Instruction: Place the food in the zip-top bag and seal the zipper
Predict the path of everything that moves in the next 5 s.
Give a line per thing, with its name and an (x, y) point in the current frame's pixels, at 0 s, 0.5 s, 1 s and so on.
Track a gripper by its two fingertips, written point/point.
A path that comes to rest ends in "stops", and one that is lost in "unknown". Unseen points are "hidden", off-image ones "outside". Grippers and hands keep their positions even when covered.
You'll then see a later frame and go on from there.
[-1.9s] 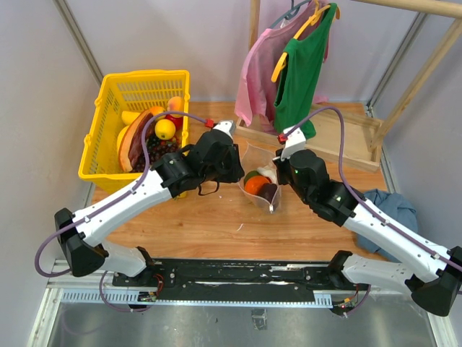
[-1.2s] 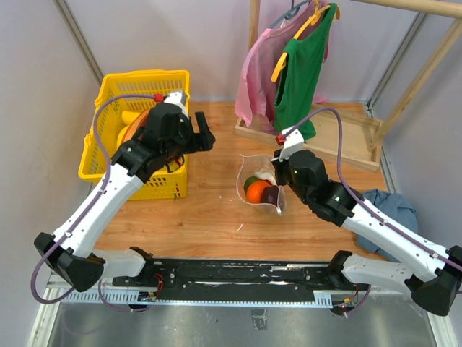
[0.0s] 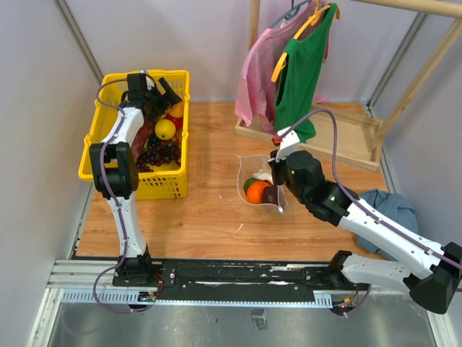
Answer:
yellow-orange peach: (176, 108) (176, 108) (170, 108) (173, 110) (187, 124) (232, 166) (248, 177) (255, 174) stops
robot's left gripper: (165, 112)/(180, 100) (174, 112)/(185, 103) (165, 113)/(178, 104) (167, 115)/(182, 107) (180, 128)/(196, 123) (227, 168)/(243, 169) (243, 178)/(261, 179) (242, 168)/(262, 168) (241, 167)/(266, 166) (236, 168)/(261, 168) (223, 181)/(243, 180)

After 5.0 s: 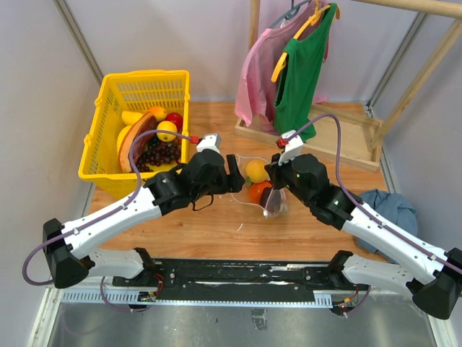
clear zip-top bag: (261, 186) (258, 183) (257, 181) (259, 178) (264, 182) (272, 185) stops
yellow-orange peach: (257, 171) (253, 169) (251, 168) (255, 164) (262, 168) (266, 172) stops
orange: (260, 193) (251, 192) (248, 191) (252, 187) (263, 190) (273, 193) stops
dark purple fruit: (271, 199) (264, 199) (262, 199) (265, 195) (276, 195) (287, 195) stops
robot's left gripper: (223, 181)/(243, 179) (240, 181)/(240, 181) (244, 178)/(244, 178) (241, 174)/(241, 174) (237, 175)/(241, 175) (209, 153)/(228, 151) (157, 129)/(181, 120) (148, 126)/(169, 116) (158, 131)/(178, 123) (163, 139)/(180, 132) (158, 131)/(176, 123)
robot's right gripper: (266, 166)/(266, 166) (272, 164)/(272, 164) (278, 162)/(278, 162) (284, 157)/(284, 157) (280, 159)/(281, 159) (280, 160)/(280, 160) (279, 160)/(279, 160) (275, 161)/(276, 161) stops

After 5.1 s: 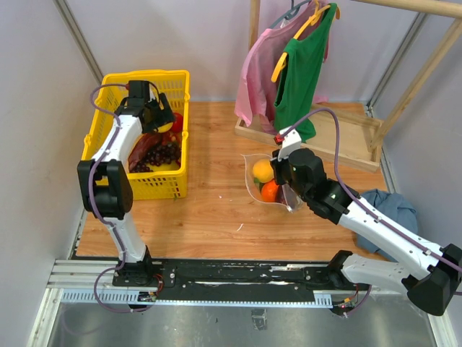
clear zip-top bag: (271, 182) (269, 184) (268, 186) (267, 186) (267, 187) (267, 187) (266, 188) (264, 187) (260, 184) (252, 189) (250, 190)
yellow-orange peach: (264, 171) (262, 172) (260, 173) (259, 174) (260, 173) (260, 172) (259, 173) (257, 173) (250, 171) (242, 175) (240, 176)
round yellow fruit: (163, 122) (168, 119) (201, 137) (237, 163) (251, 172) (255, 177) (254, 187) (255, 192) (258, 188) (254, 185) (253, 184)
orange: (271, 192) (270, 193) (269, 193) (267, 194) (266, 194) (265, 193) (265, 192) (262, 193) (252, 198) (241, 200) (240, 201)
dark purple fruit: (287, 194) (284, 196) (282, 196) (280, 197) (279, 198) (278, 199) (278, 199) (276, 199) (270, 199) (261, 203) (261, 203)
robot's left gripper: (156, 128)/(174, 120) (159, 121)/(179, 112) (195, 140)/(216, 138) (235, 170)/(254, 175) (248, 176)/(268, 181) (247, 179)/(271, 183) (240, 177)/(264, 181) (230, 191)/(244, 191) (247, 184)/(247, 184) (243, 182)/(243, 182) (240, 183)/(240, 183)

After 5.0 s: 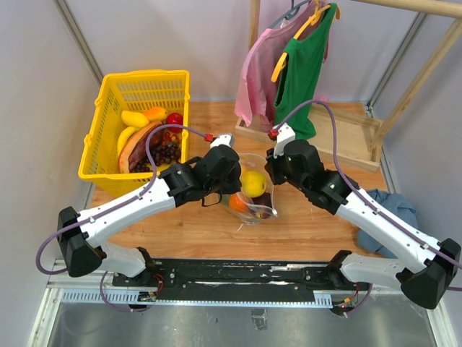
clear zip-top bag: (250, 190) (252, 188) (254, 187) (253, 187) (252, 187) (248, 188) (247, 192) (249, 200) (250, 204) (250, 208) (250, 211)
yellow-orange peach: (240, 176) (240, 175) (240, 174) (239, 174) (237, 174) (233, 176) (232, 181) (233, 189) (233, 193) (232, 196) (230, 201)
round yellow fruit: (253, 184) (253, 183) (254, 182) (253, 182) (252, 182) (249, 183) (246, 184) (245, 187) (244, 189) (244, 191) (242, 194)
orange: (240, 201) (243, 200) (245, 199) (245, 199) (244, 200) (241, 202) (240, 205) (243, 212) (244, 214) (246, 215) (247, 217)
robot's left gripper: (240, 183)/(240, 183) (240, 182)/(240, 182) (242, 182)/(242, 182) (242, 182)/(242, 182) (239, 181)/(239, 181) (239, 180)/(239, 180) (229, 181)/(230, 180) (229, 169)/(240, 174) (257, 167)/(263, 192) (269, 174)/(265, 197) (264, 195)/(263, 197)
robot's right gripper: (266, 166)/(268, 166) (269, 178)/(273, 177) (274, 172)/(275, 172) (267, 180)/(278, 172) (275, 211)/(286, 196) (267, 210)/(273, 201) (267, 199)/(267, 199) stops

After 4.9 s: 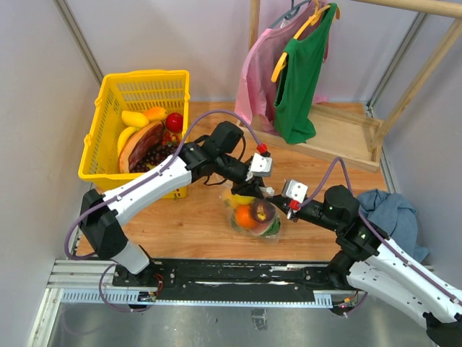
clear zip-top bag: (250, 210) (247, 215) (243, 219) (244, 218) (245, 217) (249, 218) (254, 218) (259, 219) (264, 219) (259, 219) (255, 218)
yellow-orange peach: (231, 199) (226, 208) (222, 217) (224, 216) (225, 215) (228, 214) (232, 213) (238, 214) (245, 214) (245, 216) (244, 219)
round yellow fruit: (243, 192) (238, 201) (232, 209) (233, 208) (235, 206) (236, 205) (238, 204) (242, 205) (246, 205) (236, 207) (227, 209)
orange: (247, 216) (246, 222) (245, 228) (246, 227) (247, 227) (248, 226) (250, 226) (255, 226) (260, 226) stops
robot's left gripper: (265, 193)/(264, 198) (256, 200)/(256, 200) (258, 203)/(258, 203) (259, 194)/(258, 208) (265, 200)/(265, 204) (262, 202)/(262, 204) (260, 196)/(260, 206) (263, 200)/(263, 201) (256, 198)/(256, 200) stops
robot's right gripper: (266, 198)/(266, 198) (263, 201)/(265, 195) (255, 206)/(256, 202) (256, 204)/(256, 204) (257, 204)/(257, 204) (259, 202)/(259, 201) (258, 201)/(259, 201) (259, 202)/(259, 201) (260, 201)/(260, 201) (257, 206)/(258, 200) (255, 197)/(256, 196)

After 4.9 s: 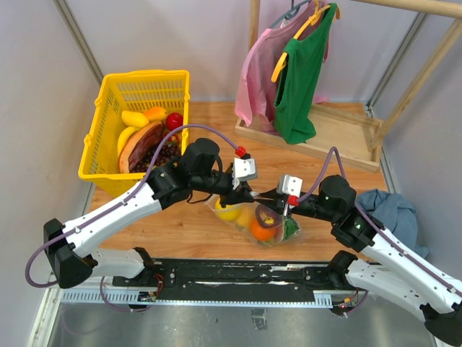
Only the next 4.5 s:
yellow-orange peach: (245, 218) (243, 220) (243, 220) (243, 220) (244, 219) (241, 226) (241, 227) (241, 227) (242, 222) (242, 219)
round yellow fruit: (228, 208) (225, 212) (225, 211) (226, 209) (227, 209) (222, 219) (221, 222) (221, 222) (223, 214) (225, 207)
robot's left gripper: (255, 199)/(255, 201) (251, 196)/(252, 206) (253, 189)/(255, 200) (256, 196)/(256, 197) (253, 196)/(253, 197) (254, 197)/(254, 198) (252, 201)/(252, 202) (252, 200)/(253, 201) stops
robot's right gripper: (255, 199)/(256, 196) (257, 197)/(257, 196) (256, 196)/(257, 196) (259, 195)/(259, 194) (261, 194)/(261, 193) (257, 195)/(257, 194) (264, 188)/(264, 188) (258, 206)/(261, 190) (253, 199)/(253, 198) (257, 194)/(257, 194)

